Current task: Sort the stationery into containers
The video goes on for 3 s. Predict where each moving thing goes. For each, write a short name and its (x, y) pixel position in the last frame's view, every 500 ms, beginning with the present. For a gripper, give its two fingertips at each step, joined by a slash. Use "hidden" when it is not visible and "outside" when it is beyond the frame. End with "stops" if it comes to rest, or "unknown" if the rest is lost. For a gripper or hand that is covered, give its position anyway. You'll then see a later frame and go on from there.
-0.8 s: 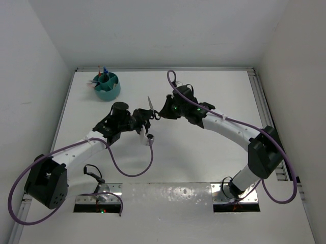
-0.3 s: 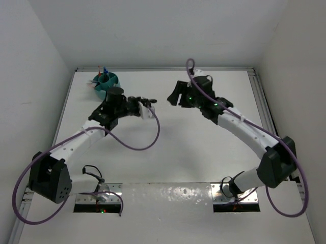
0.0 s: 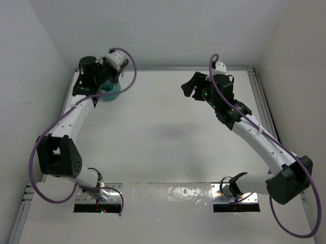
black-handled scissors: (123, 67) (107, 63) (94, 60) (97, 68) (101, 76) (102, 78) (102, 78)
robot's left gripper: (121, 67)/(122, 67) (92, 58)/(92, 58) (93, 59)/(93, 59) (96, 70)/(96, 70) (94, 72)/(101, 73) (52, 54)/(67, 51) (57, 118)/(70, 113)
robot's right gripper: (183, 85)/(194, 87) (180, 94)/(191, 96) (179, 93)/(189, 95) (180, 95)/(190, 97) (180, 96)/(191, 98) (190, 106)/(206, 109) (207, 129)/(225, 134)

